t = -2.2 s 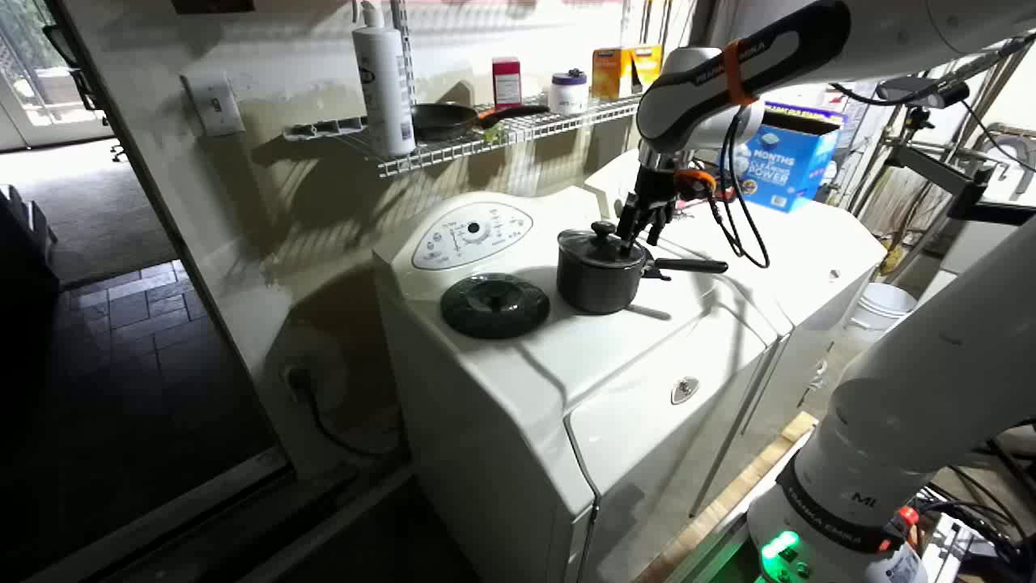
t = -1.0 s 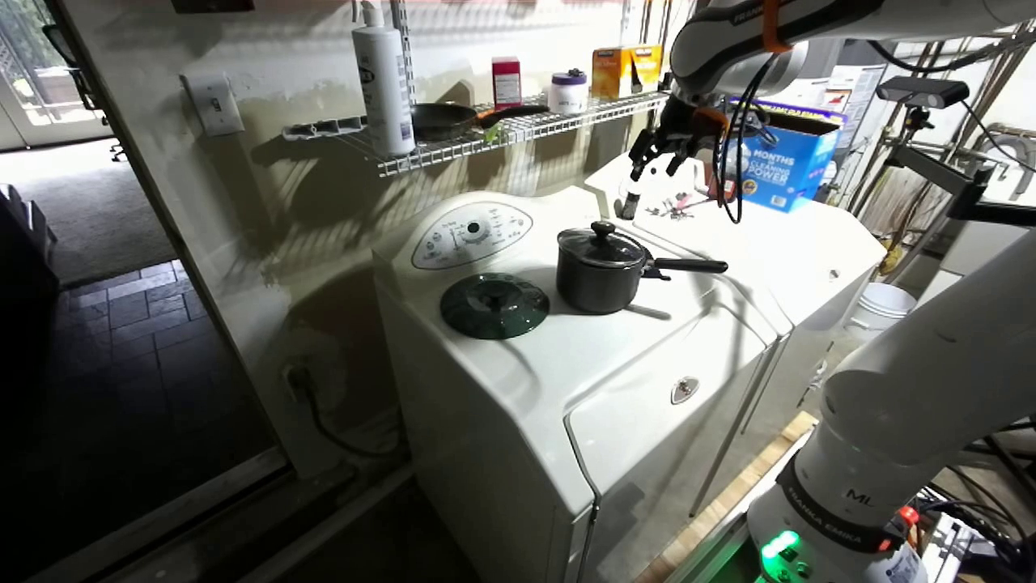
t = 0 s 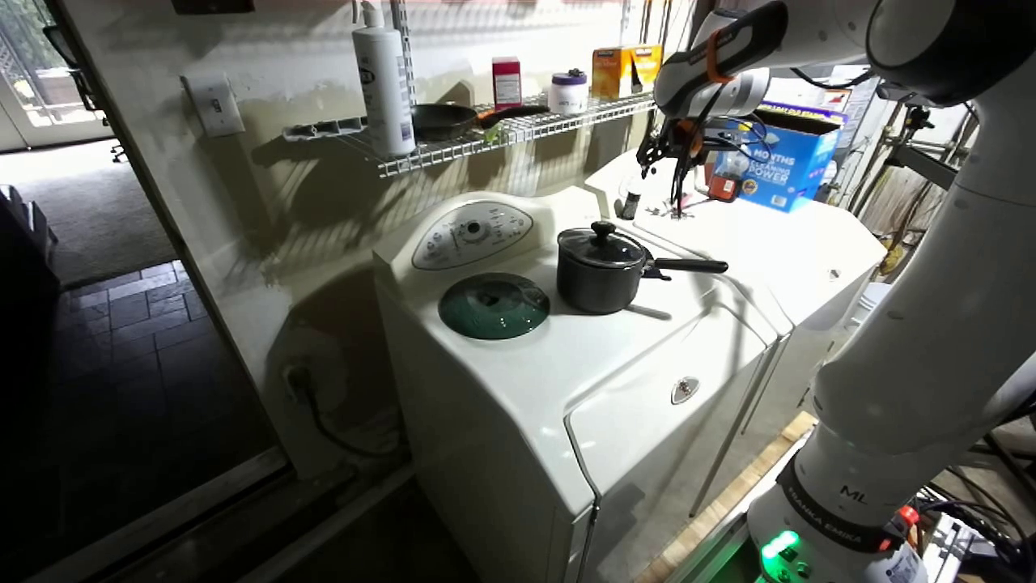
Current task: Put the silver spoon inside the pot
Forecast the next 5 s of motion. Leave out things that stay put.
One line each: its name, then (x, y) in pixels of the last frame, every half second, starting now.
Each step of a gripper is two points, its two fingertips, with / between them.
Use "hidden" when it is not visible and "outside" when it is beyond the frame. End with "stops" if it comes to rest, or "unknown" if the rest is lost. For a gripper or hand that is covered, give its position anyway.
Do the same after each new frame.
gripper: (681, 177)/(645, 176) (682, 186)/(646, 186) (680, 205)/(645, 206) (667, 215)/(634, 218) (659, 220)/(628, 225) (660, 228)/(633, 233) (653, 240)/(633, 243) (638, 248)/(632, 249) stops

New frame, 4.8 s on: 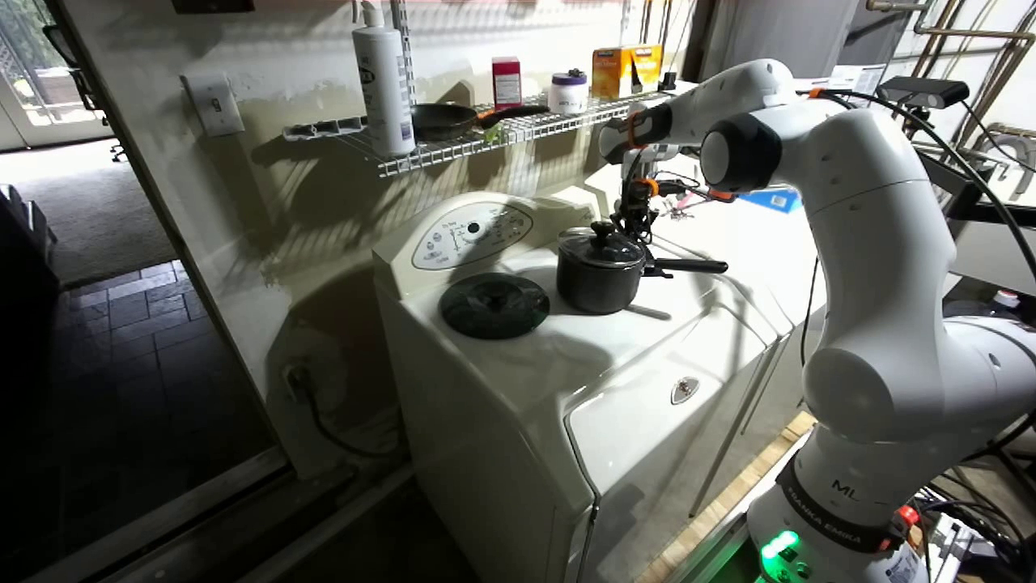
silver spoon: (638, 253) (639, 250) (643, 235) (643, 222) (640, 210) (633, 206) stops
gripper: (635, 247)/(630, 248) (635, 246)/(631, 247) (640, 227)/(635, 228) (641, 209)/(636, 209) (639, 190)/(634, 190) (631, 187)/(626, 187) (633, 172)/(627, 172) (639, 162)/(633, 161) stops

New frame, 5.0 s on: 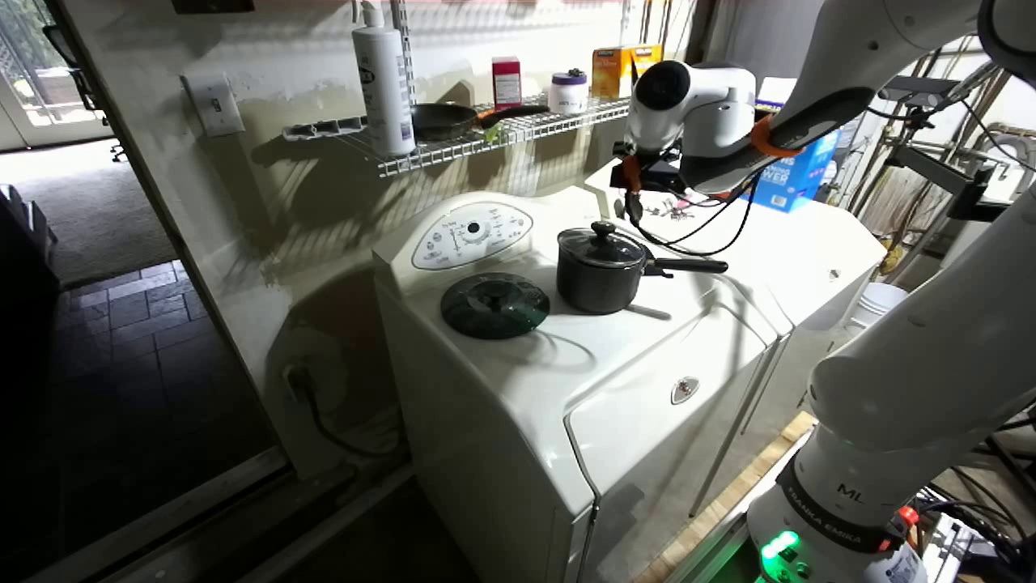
silver spoon: (635, 201) (636, 204) (634, 208) (629, 209) (626, 211) (625, 214) (623, 215) (623, 217) (621, 221) stops

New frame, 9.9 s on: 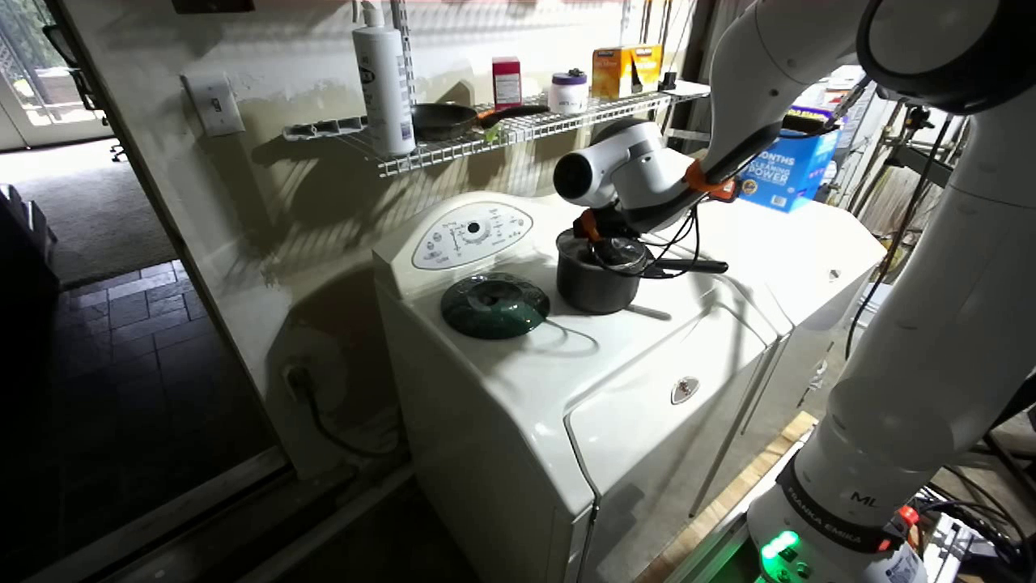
gripper: (625, 191)/(619, 191) (622, 196)/(616, 197) (618, 202)/(612, 203) (617, 206)/(611, 206) (618, 208)/(613, 209) (620, 209)/(614, 209) (621, 211)/(615, 212) (621, 212)/(615, 213) (618, 213)/(613, 214) (618, 214)/(612, 215) (625, 213)/(604, 216)

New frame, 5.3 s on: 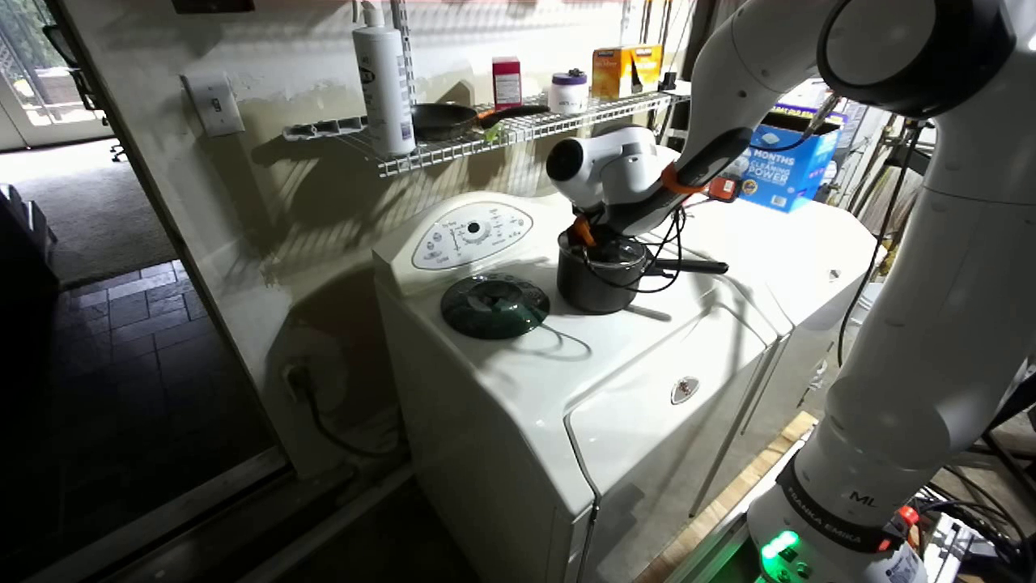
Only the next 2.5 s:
gripper: (628, 211)/(597, 215) (627, 201)/(590, 206) (628, 192)/(589, 195) (632, 181)/(592, 182) (644, 172)/(602, 171) (658, 156)/(614, 154)

